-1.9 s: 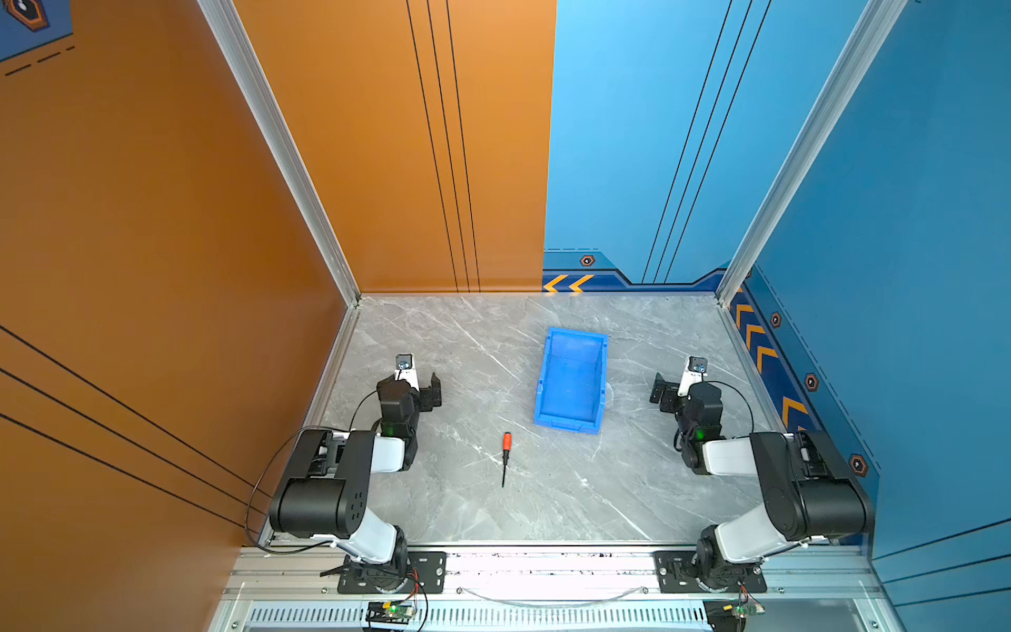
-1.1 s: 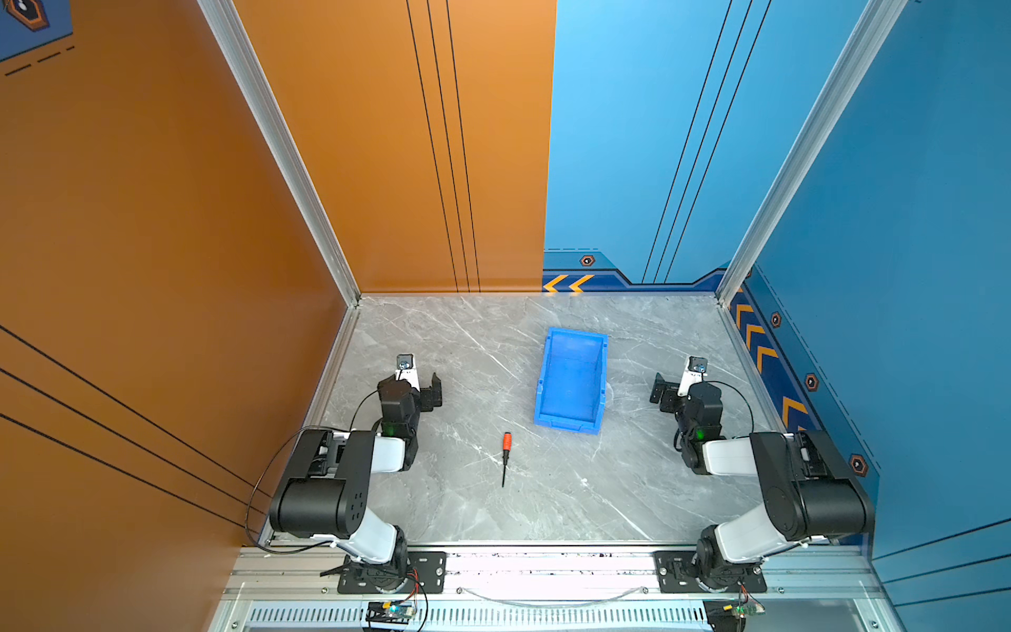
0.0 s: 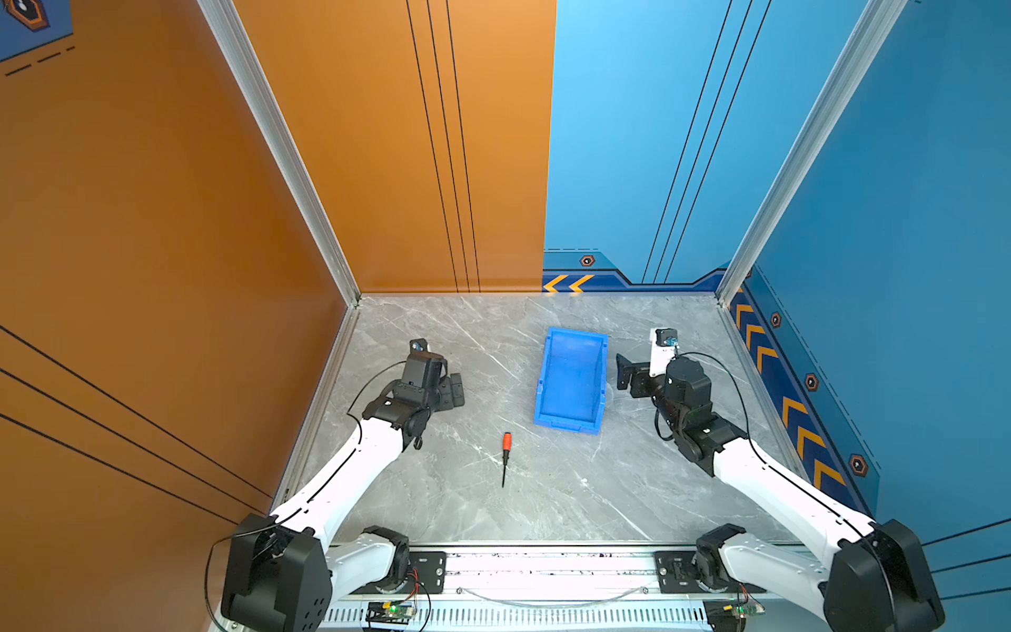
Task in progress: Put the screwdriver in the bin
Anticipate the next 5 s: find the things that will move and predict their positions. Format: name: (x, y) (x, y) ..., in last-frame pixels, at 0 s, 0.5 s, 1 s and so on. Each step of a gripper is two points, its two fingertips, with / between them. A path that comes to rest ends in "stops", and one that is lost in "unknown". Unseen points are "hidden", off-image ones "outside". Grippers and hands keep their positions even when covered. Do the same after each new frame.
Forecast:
red-handled screwdriver: (506, 457) (506, 457) (506, 457) (506, 457) (505, 457) (508, 447) (531, 393) (556, 370) (569, 378) (569, 387) (568, 391)
left gripper: (415, 376)/(458, 374) (460, 404)/(496, 402) (480, 430)/(512, 429) (493, 440)/(519, 441) (500, 443)/(514, 443) (505, 433)/(516, 433) (528, 379)/(539, 380) (553, 356)/(564, 358) (566, 365)/(577, 367) (566, 375)/(577, 377) (565, 379)/(577, 381)
right gripper: (618, 355)/(662, 362) (588, 383)/(630, 386) (582, 413)/(623, 412) (584, 423)/(625, 420) (589, 422)/(630, 418) (594, 420)/(635, 417) stops

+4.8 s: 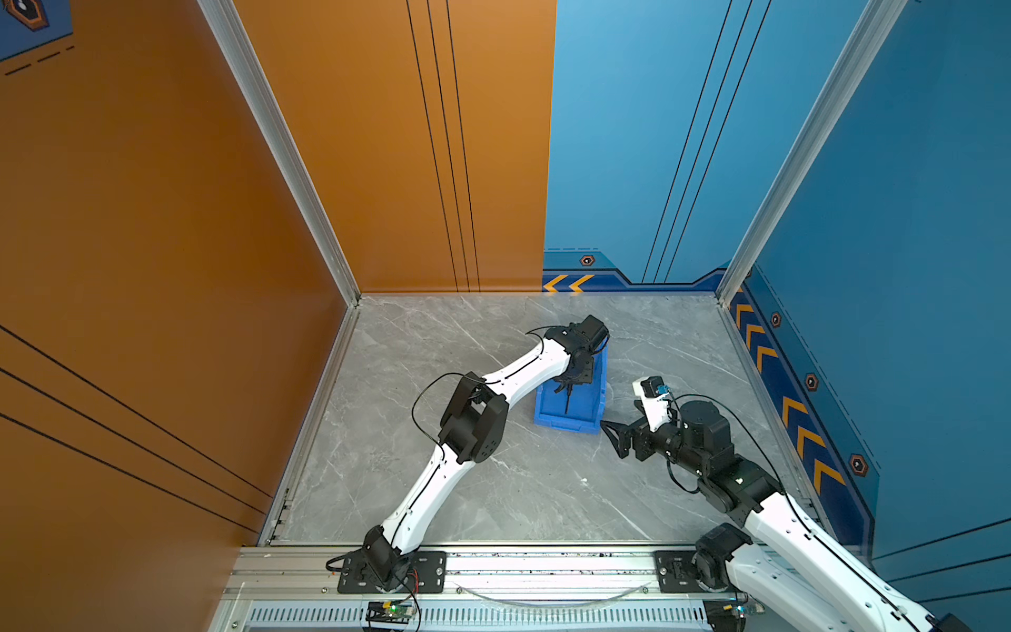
left gripper: (566, 379)/(577, 381) (564, 379)/(579, 382) (563, 377)/(582, 380) (564, 371)/(586, 374) (525, 391)/(556, 394) (409, 390)/(450, 391) (373, 402)/(425, 395) (379, 393)/(427, 388) (383, 384)/(429, 378) stops
right gripper: (600, 422)/(641, 419) (602, 420)/(643, 417) (604, 417)/(645, 415) (607, 414)/(648, 414) (633, 398)/(676, 404) (669, 398)/(710, 409) (668, 396)/(710, 406) (659, 384)/(702, 391) (659, 374)/(701, 382) stops

